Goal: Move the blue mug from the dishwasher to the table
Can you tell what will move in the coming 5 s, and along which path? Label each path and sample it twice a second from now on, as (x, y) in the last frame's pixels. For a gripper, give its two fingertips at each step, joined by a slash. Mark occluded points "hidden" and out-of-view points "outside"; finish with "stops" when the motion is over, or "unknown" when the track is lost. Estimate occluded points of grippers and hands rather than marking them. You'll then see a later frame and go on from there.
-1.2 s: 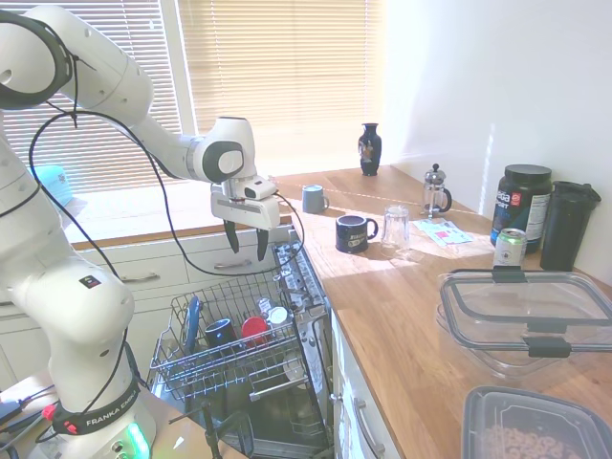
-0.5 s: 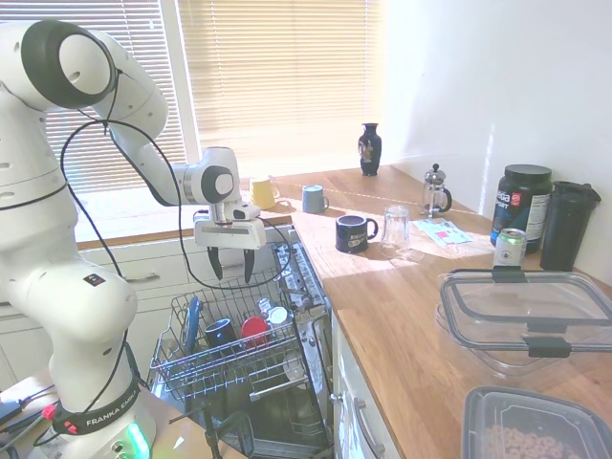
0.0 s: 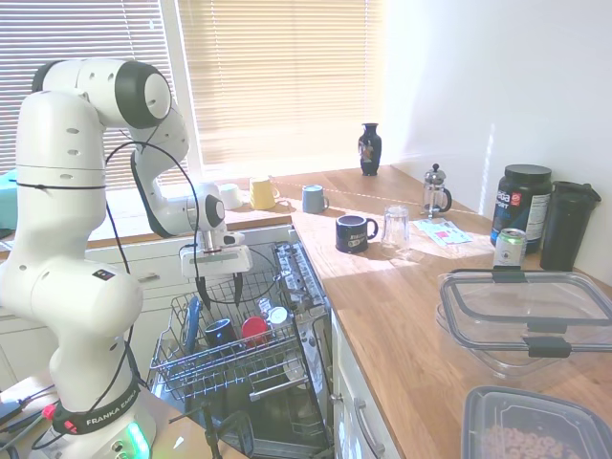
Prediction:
dark blue mug: (221, 335) (221, 335) (221, 335) (221, 335) (221, 335) (221, 335) (221, 335) (222, 334) (222, 329) (224, 317) (238, 286)
gripper: (238, 303)/(211, 306) (233, 317)/(206, 321) (234, 331)/(207, 336) (235, 340)/(208, 346) (236, 351)/(209, 357) (237, 350)/(212, 356) (229, 350)/(215, 353) (226, 350)/(222, 351) (226, 339)/(222, 340) (227, 318)/(225, 318) (239, 286)/(238, 286)

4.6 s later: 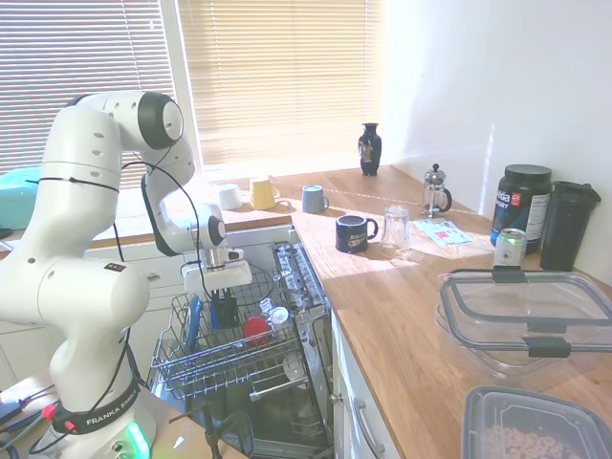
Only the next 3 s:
dark blue mug: (225, 313) (242, 279) (269, 235) (289, 217) (311, 212) (322, 219) (324, 223)
gripper: (228, 313)/(227, 313) (241, 280)/(240, 280) (263, 244)/(262, 244) (282, 222)/(281, 222) (307, 215)/(306, 215) (317, 226)/(316, 225) (316, 232)/(315, 232)

